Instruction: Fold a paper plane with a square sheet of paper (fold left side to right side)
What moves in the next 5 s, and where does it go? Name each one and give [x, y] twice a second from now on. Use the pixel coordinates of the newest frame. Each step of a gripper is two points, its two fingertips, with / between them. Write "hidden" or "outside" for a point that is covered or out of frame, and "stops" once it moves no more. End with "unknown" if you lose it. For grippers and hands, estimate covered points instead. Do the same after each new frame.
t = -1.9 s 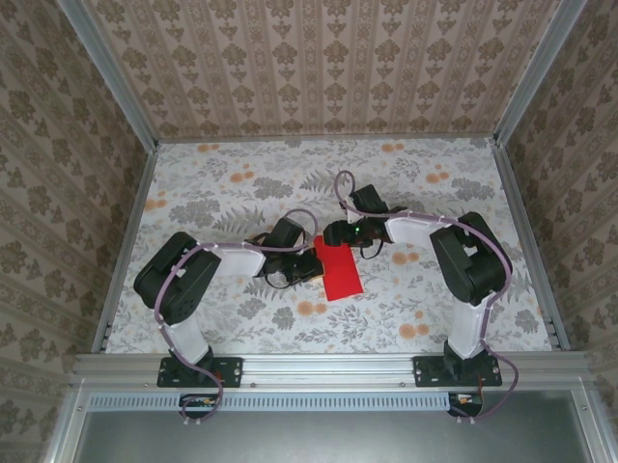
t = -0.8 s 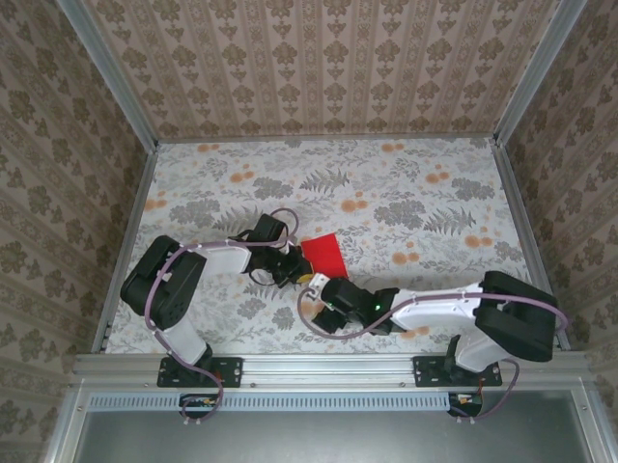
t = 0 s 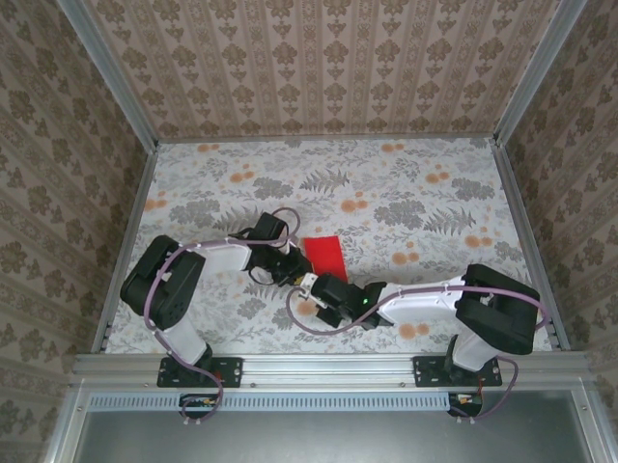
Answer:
robot's left gripper: [310, 278]/[313, 276] [299, 254]/[306, 252] [322, 255]/[323, 255] [323, 260]/[324, 260] [323, 260]/[324, 260] [324, 260]/[324, 260] [325, 260]/[326, 260] [325, 260]/[325, 260] [325, 260]/[326, 260] [324, 257]/[327, 256] [312, 248]/[314, 248]
robot's right gripper: [321, 300]/[321, 300] [321, 301]/[321, 300] [319, 301]/[319, 301] [322, 296]/[322, 296] [331, 287]/[331, 287] [337, 283]/[337, 283] stops

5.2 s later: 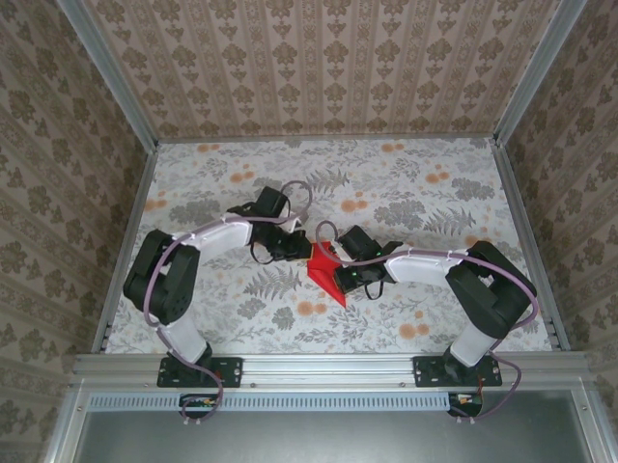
robot's left gripper: [310, 258]/[311, 257] [323, 272]/[324, 272] [322, 277]/[323, 277] [321, 280]/[322, 280] [321, 280]/[321, 280] [321, 280]/[321, 280] [321, 280]/[321, 280] [321, 280]/[321, 280] [318, 271]/[319, 271] [325, 286]/[326, 286] [327, 290]/[328, 290]
robot's right gripper: [339, 282]/[339, 282] [338, 281]/[338, 281] [338, 281]/[338, 281] [338, 281]/[338, 281] [339, 279]/[344, 277] [330, 295]/[334, 295] [332, 299]/[336, 299] stops

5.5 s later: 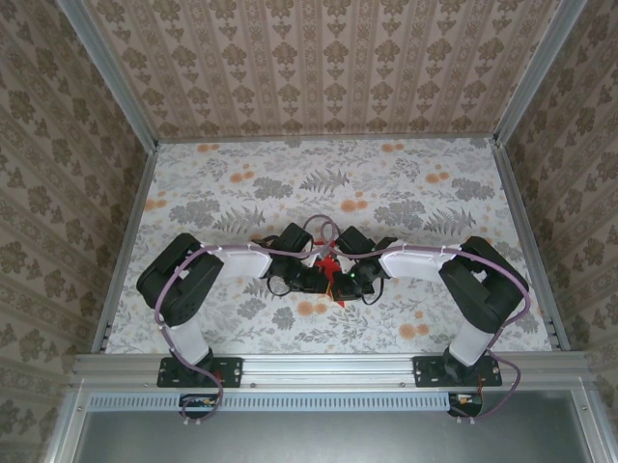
robot's left gripper: [326, 291]/[326, 291] [315, 284]/[316, 284] [299, 271]/[299, 271] [307, 268]/[307, 268] [318, 285]/[318, 285] [319, 284]/[319, 284] [319, 284]/[319, 284] [318, 283]/[318, 283] [318, 283]/[318, 283] [318, 283]/[318, 283] [311, 261]/[320, 260]
robot's right gripper: [336, 300]/[336, 300] [336, 300]/[336, 300] [336, 299]/[336, 299] [336, 299]/[336, 299] [336, 299]/[336, 299] [338, 301]/[338, 301] [337, 299]/[338, 299] [334, 299]/[334, 299] [336, 301]/[336, 301] [344, 308]/[344, 308] [342, 283]/[352, 282]

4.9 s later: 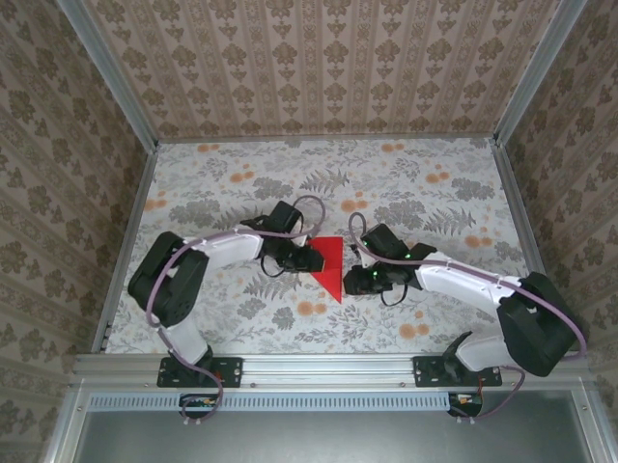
robot's left gripper: [314, 270]/[321, 270] [293, 267]/[306, 263] [295, 268]/[309, 263] [305, 271]/[315, 267] [316, 263]/[317, 263] [319, 257]/[319, 257] [319, 257]/[319, 257] [320, 255]/[320, 254] [313, 257]/[320, 253] [300, 252]/[308, 247] [310, 261]/[319, 256]
robot's right gripper: [346, 289]/[353, 289] [332, 272]/[343, 270] [336, 270]/[336, 270] [339, 270]/[340, 270] [340, 266]/[348, 264] [336, 282]/[350, 275] [328, 280]/[341, 272] [329, 278]/[339, 272] [334, 275]/[334, 275] [330, 278]/[331, 278] [330, 280]/[330, 280]

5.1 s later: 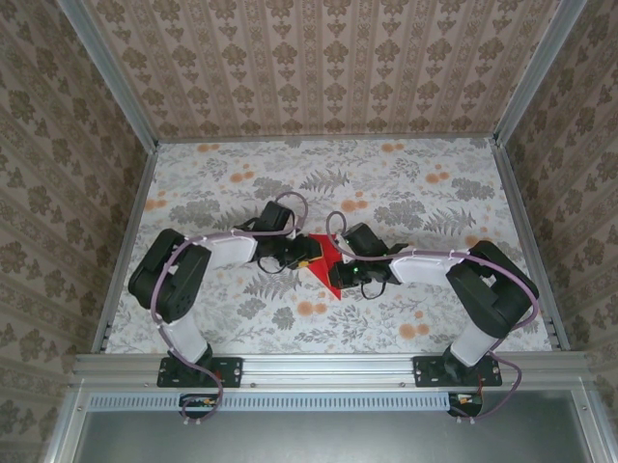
robot's right gripper: [330, 280]/[331, 280] [331, 279]/[331, 279] [330, 279]/[331, 279] [330, 264]/[337, 265] [327, 266]/[332, 268] [328, 266]/[328, 266] [333, 268]/[333, 268] [335, 267]/[335, 267] [337, 267]/[338, 267] stops

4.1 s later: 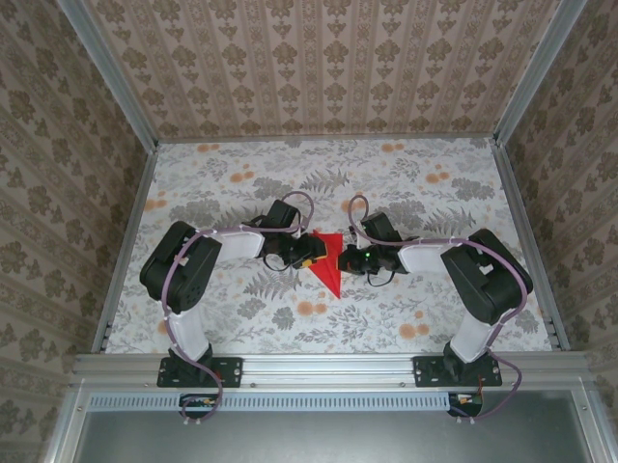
robot's left gripper: [315, 261]/[325, 256] [314, 261]/[324, 256] [314, 261]/[324, 256] [313, 260]/[324, 254] [329, 246]/[331, 245] [329, 253]/[332, 252] stops
robot's right gripper: [338, 266]/[338, 266] [339, 268]/[340, 268] [340, 267]/[340, 267] [340, 267]/[341, 267] [340, 267]/[340, 267] [341, 267]/[341, 267] [340, 267]/[342, 267] [334, 264]/[338, 265] [328, 280]/[331, 280] [329, 285]/[333, 285] [330, 288]/[334, 288]

